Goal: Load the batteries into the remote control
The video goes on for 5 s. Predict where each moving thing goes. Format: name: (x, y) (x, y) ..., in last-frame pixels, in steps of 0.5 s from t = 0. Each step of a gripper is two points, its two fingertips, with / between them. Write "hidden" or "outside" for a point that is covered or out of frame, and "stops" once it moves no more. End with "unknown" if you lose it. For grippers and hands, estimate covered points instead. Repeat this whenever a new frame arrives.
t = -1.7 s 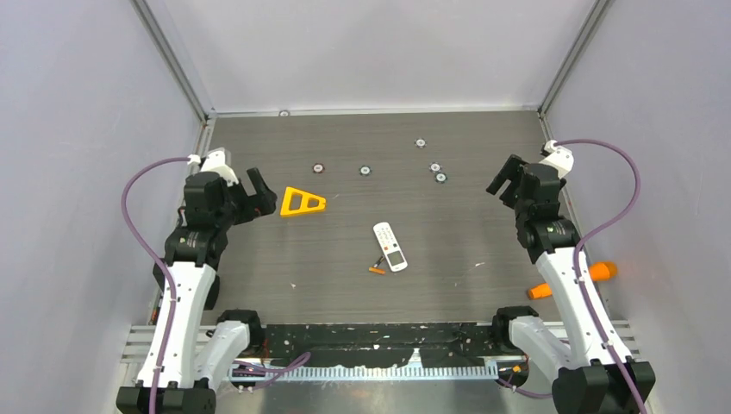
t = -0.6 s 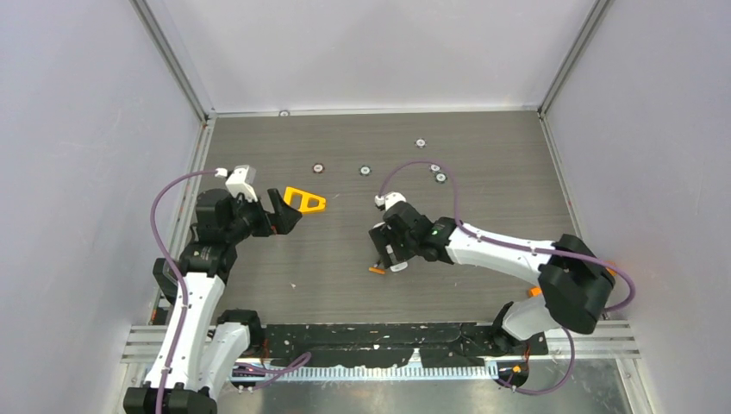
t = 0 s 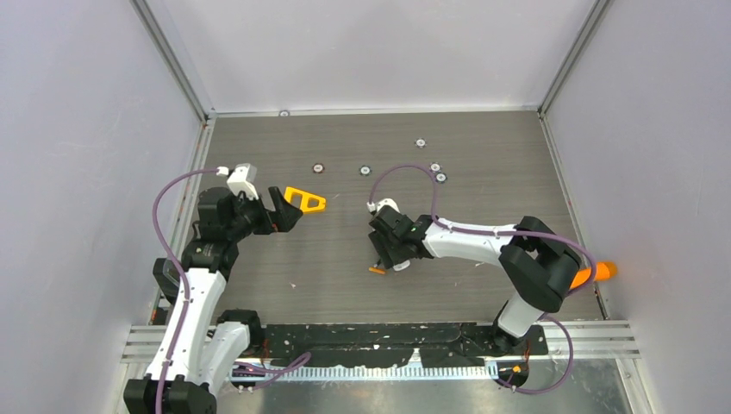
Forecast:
white remote control: (392, 245) (395, 239) (382, 222) (369, 217) (359, 214) (355, 212) (351, 210) (343, 217) (339, 221) (337, 223) (351, 210)
robot's left gripper: (273, 212)/(301, 211) (278, 209)/(305, 210) (307, 205)/(329, 207) (340, 207)/(355, 197) (354, 205)/(356, 202) (352, 211)/(353, 204) (336, 207)/(337, 199) (330, 218)/(330, 210) (329, 219)/(330, 211) (326, 227)/(329, 202) (318, 211)/(330, 182)
robot's right gripper: (388, 260)/(407, 249) (392, 259)/(407, 251) (382, 239)/(395, 229) (368, 239)/(378, 226) (365, 230)/(375, 217) (367, 215)/(392, 193) (367, 225)/(382, 191) (350, 242)/(357, 210) (348, 230)/(353, 206) (347, 226)/(349, 216) (347, 215)/(351, 207)

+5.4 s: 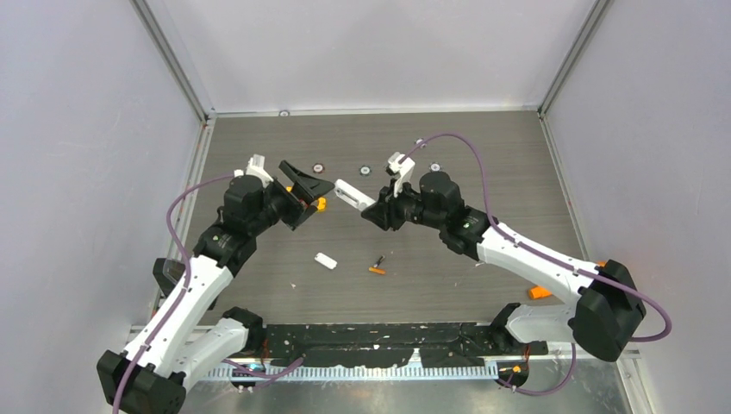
white remote control: (362, 200) (363, 207) (359, 210) (350, 209) (362, 209) (362, 226) (361, 235) stops
robot's left gripper: (317, 206)/(332, 184) (331, 211)/(349, 196) (345, 206)/(357, 188) (348, 201)/(357, 191) (359, 191)/(374, 196) (365, 215)/(373, 229) (366, 228)/(372, 242) (365, 229)/(371, 243) (365, 227)/(373, 247) (359, 217)/(376, 236) (320, 240)/(344, 238)
robot's right gripper: (363, 214)/(368, 209) (361, 217)/(366, 215) (351, 216)/(356, 215) (346, 216)/(365, 209) (399, 205)/(426, 201) (425, 224)/(453, 223) (428, 227)/(457, 227) (429, 227)/(457, 228) (431, 231)/(459, 233) (421, 233)/(440, 235) (391, 216)/(406, 218)

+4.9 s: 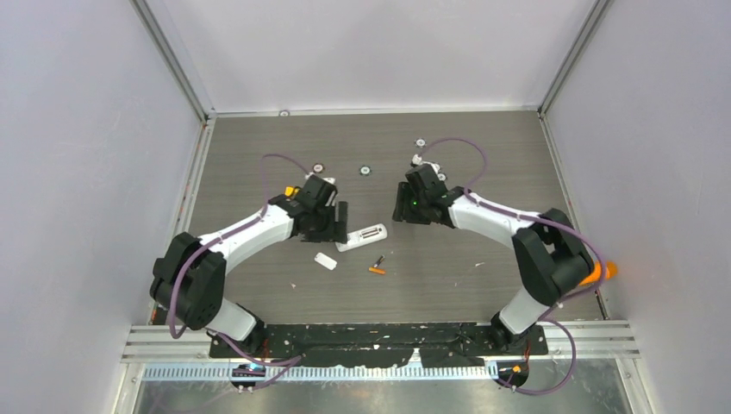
white remote control: (361, 238) (361, 238) (355, 245) (354, 246) (354, 246) (354, 245) (356, 243) (346, 230) (345, 228) (344, 231) (329, 223)
robot's left gripper: (323, 240)/(347, 240) (331, 243)/(352, 235) (330, 242)/(349, 232) (318, 232)/(338, 222) (304, 230)/(325, 218) (304, 235)/(324, 222) (316, 239)/(332, 225) (338, 217)/(348, 208) (345, 216)/(349, 211) (345, 217)/(348, 215) (329, 210)/(334, 210)
robot's right gripper: (394, 217)/(409, 219) (387, 227)/(400, 226) (384, 244)/(396, 242) (380, 240)/(402, 232) (349, 253)/(364, 231) (357, 260)/(367, 242) (361, 257)/(370, 245) (346, 240)/(357, 229) (344, 241)/(356, 232) (346, 240)/(367, 226) (374, 263)/(384, 254)

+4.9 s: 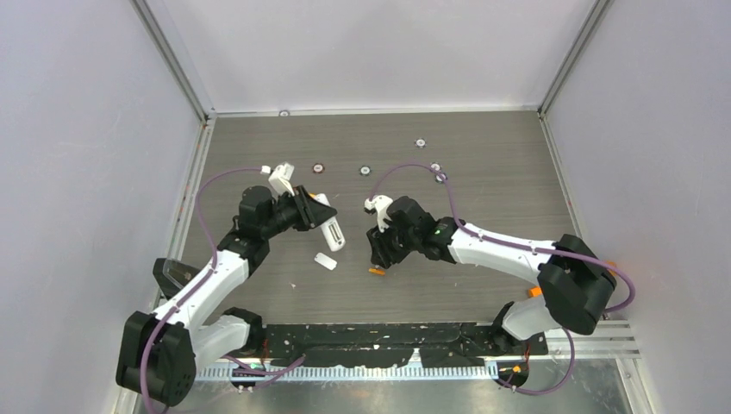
robot's right gripper: (373, 261)/(382, 252) (380, 261)/(392, 252) (382, 252)/(395, 243) (390, 261)/(402, 253) (384, 265)/(395, 255) (379, 268)/(384, 261) (377, 267)/(385, 258) (378, 267)/(388, 253) (385, 268)/(391, 259) (380, 264)/(385, 254) (377, 262)/(380, 257)

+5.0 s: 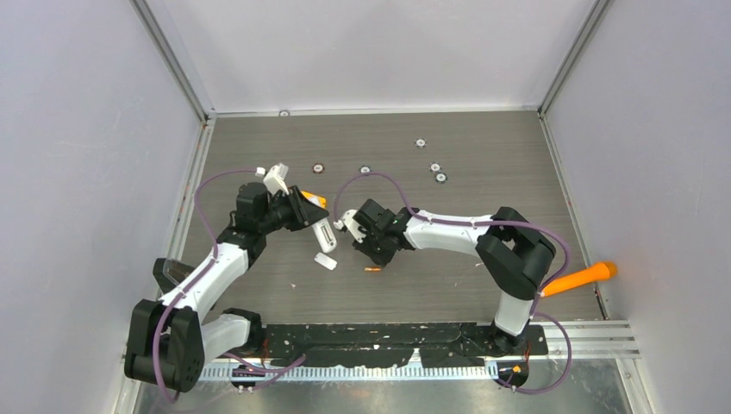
white remote control: (321, 224) (323, 223) (327, 215) (330, 212) (331, 214) (332, 215) (331, 215) (330, 215) (330, 213) (332, 198) (333, 195)
black battery: hidden hidden hidden (338, 218) (338, 221) (339, 222) (339, 222) (338, 222) hidden (340, 206) (341, 203)
robot's left gripper: (322, 212)/(326, 211) (324, 210)/(328, 210) (327, 198)/(330, 198) (329, 199)/(332, 196) (330, 202)/(332, 199) (329, 202)/(331, 198) (329, 202)/(331, 198) (329, 202)/(331, 199) (329, 202)/(331, 198) (331, 183)/(332, 180) (333, 181)/(334, 178)
robot's right gripper: (377, 262)/(379, 257) (377, 251)/(379, 249) (361, 211)/(364, 209) (343, 212)/(346, 210) (336, 214)/(338, 212) (334, 215)/(336, 213) (336, 218)/(339, 215) (334, 221)/(339, 216) (329, 223)/(352, 206) (343, 185)/(367, 191) (332, 188)/(351, 203)

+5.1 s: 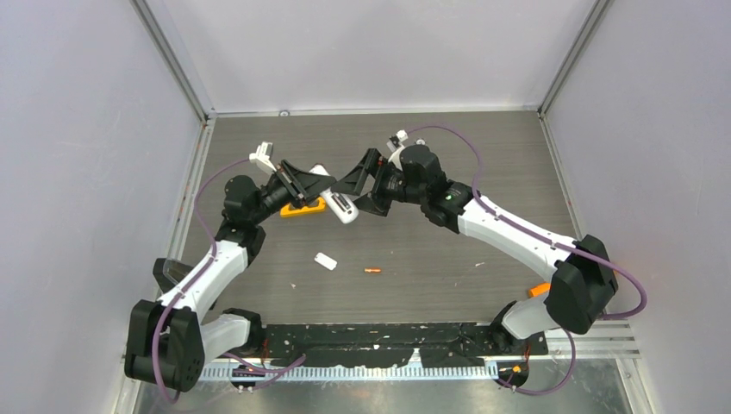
white remote control: (333, 194) (335, 193) (335, 193) (332, 193) (320, 191) (314, 198) (309, 196) (308, 194) (310, 194) (315, 192) (347, 197)
black battery: (342, 202) (343, 202) (343, 202) (340, 202) (328, 200) (323, 207) (318, 206) (317, 204) (318, 203) (323, 203) (354, 207)
orange battery: (372, 270) (372, 270) (372, 270) (372, 270) (372, 270) (372, 270) (372, 270) (372, 270) hidden (375, 207) (370, 197)
robot's left gripper: (333, 181)/(334, 178) (333, 180)/(334, 177) (334, 180)/(334, 177) (333, 179)/(334, 175) (320, 177)/(321, 174) (314, 185)/(316, 182) (308, 183)/(310, 180) (305, 182)/(307, 179) (307, 182)/(309, 179) (312, 176)/(313, 176) (348, 183)/(348, 182)
robot's right gripper: (332, 189)/(351, 204) (334, 191)/(348, 205) (336, 194)/(344, 202) (334, 190)/(346, 204) (366, 181)/(381, 193) (366, 257)/(382, 242) (371, 274)/(377, 263) (372, 271)/(375, 265) (373, 260)/(374, 258) (377, 213)/(379, 211) (370, 199)/(372, 198)

